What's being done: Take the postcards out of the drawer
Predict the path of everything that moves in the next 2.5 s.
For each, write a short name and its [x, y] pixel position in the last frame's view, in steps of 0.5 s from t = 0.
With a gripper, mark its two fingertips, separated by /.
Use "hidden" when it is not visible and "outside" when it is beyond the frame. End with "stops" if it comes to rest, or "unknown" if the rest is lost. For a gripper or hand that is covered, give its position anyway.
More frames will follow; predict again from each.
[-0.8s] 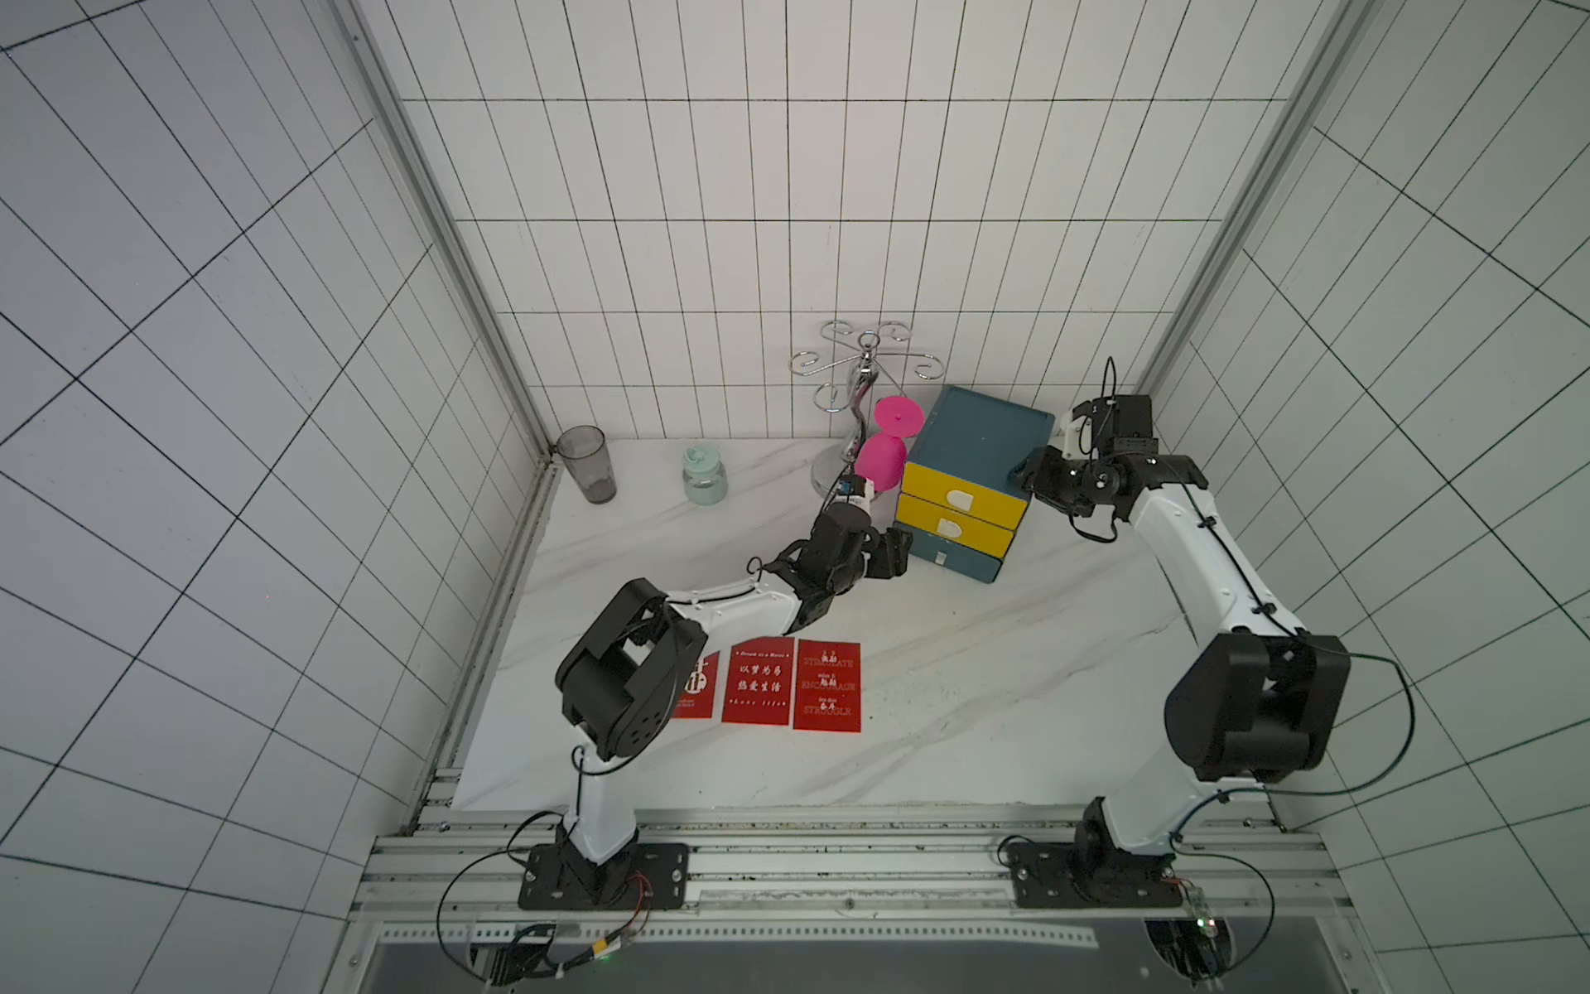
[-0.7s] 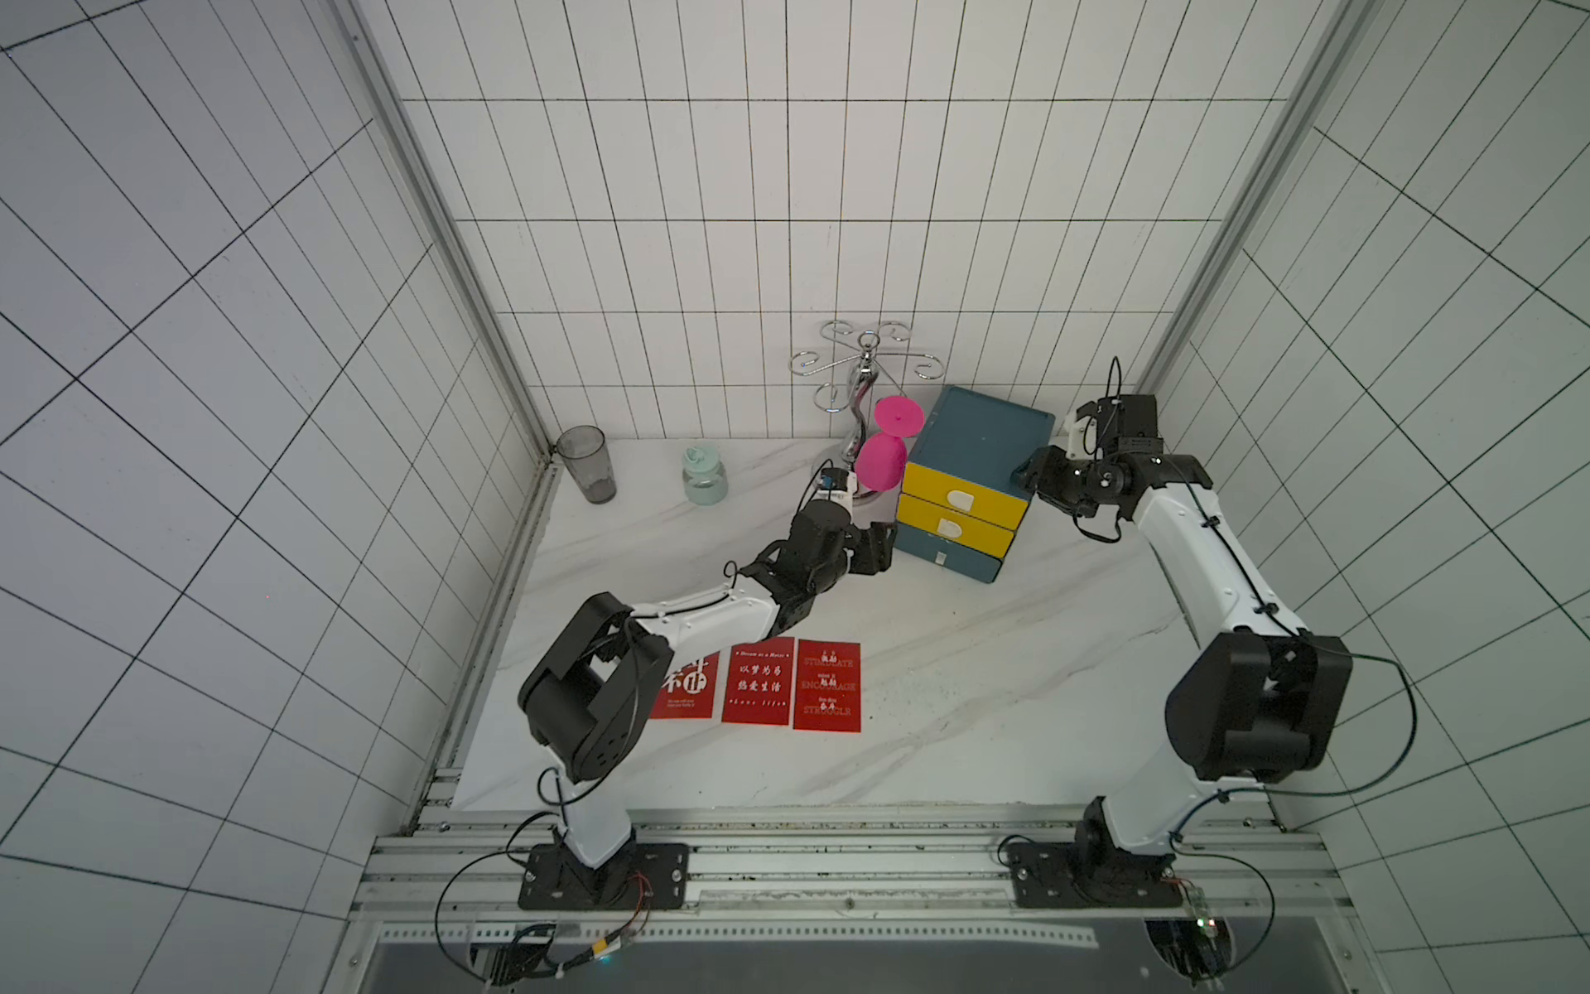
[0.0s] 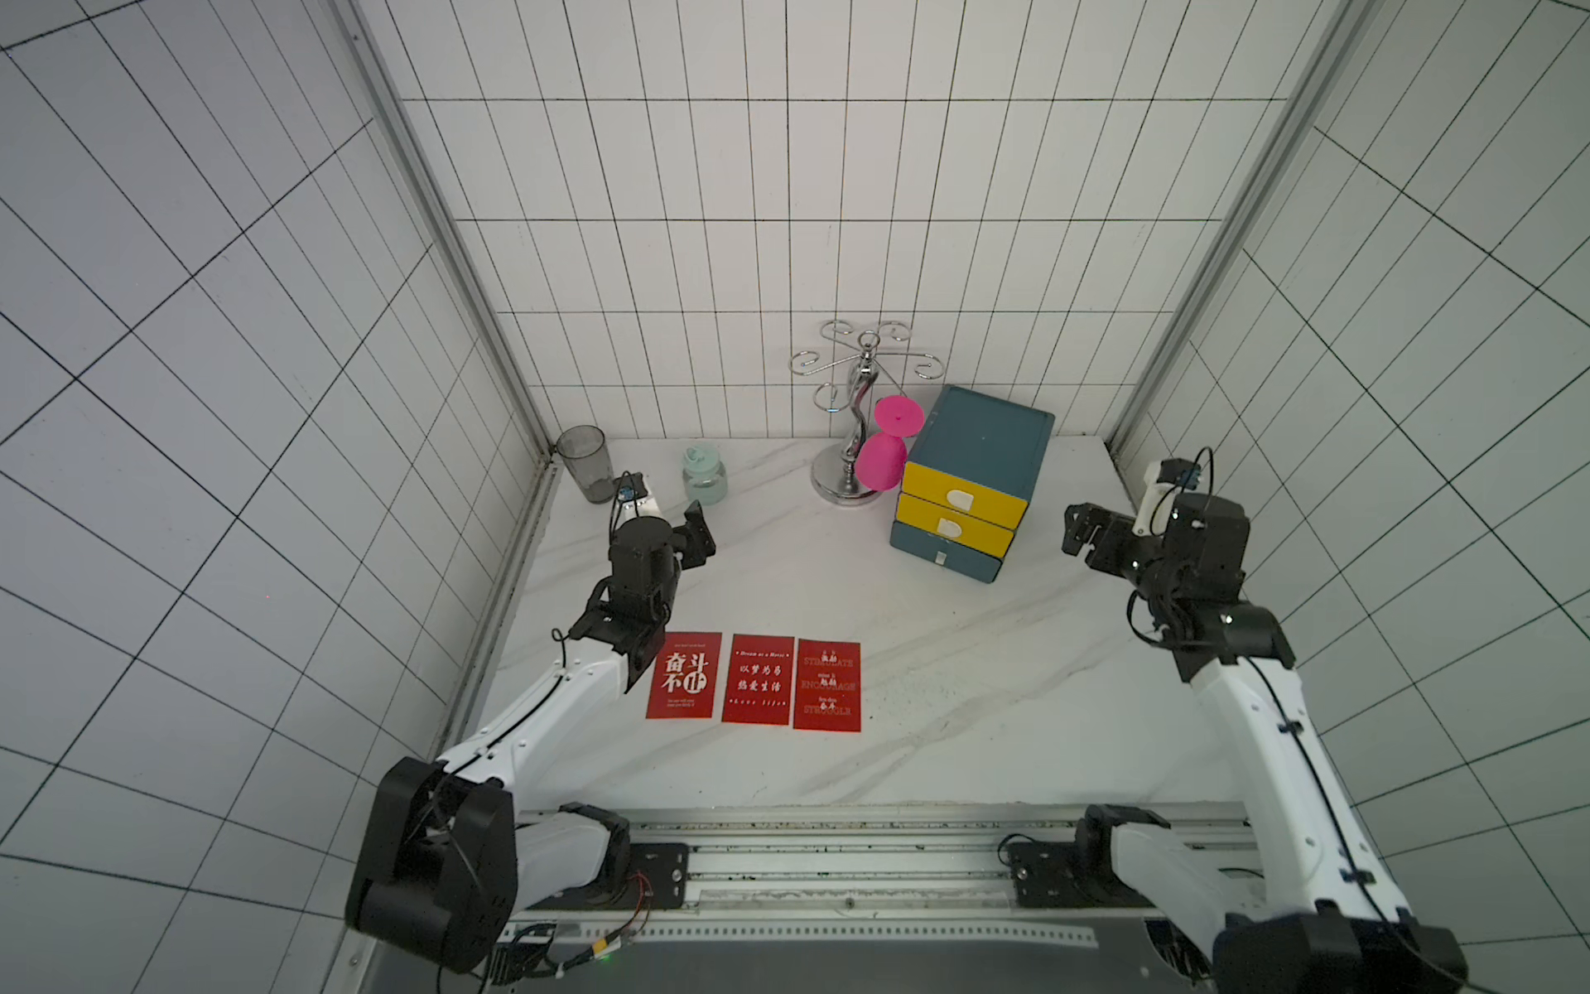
robot's left gripper: [648, 520]/[697, 507] [615, 555]/[671, 542] [600, 570]/[655, 554] [622, 561]/[678, 553] [614, 563]/[671, 553] [602, 576]/[658, 565]
robot's right gripper: [1070, 511]/[1137, 532] [1035, 587]/[1095, 599] [1028, 585]/[1087, 596] [1021, 569]/[1079, 577] stops

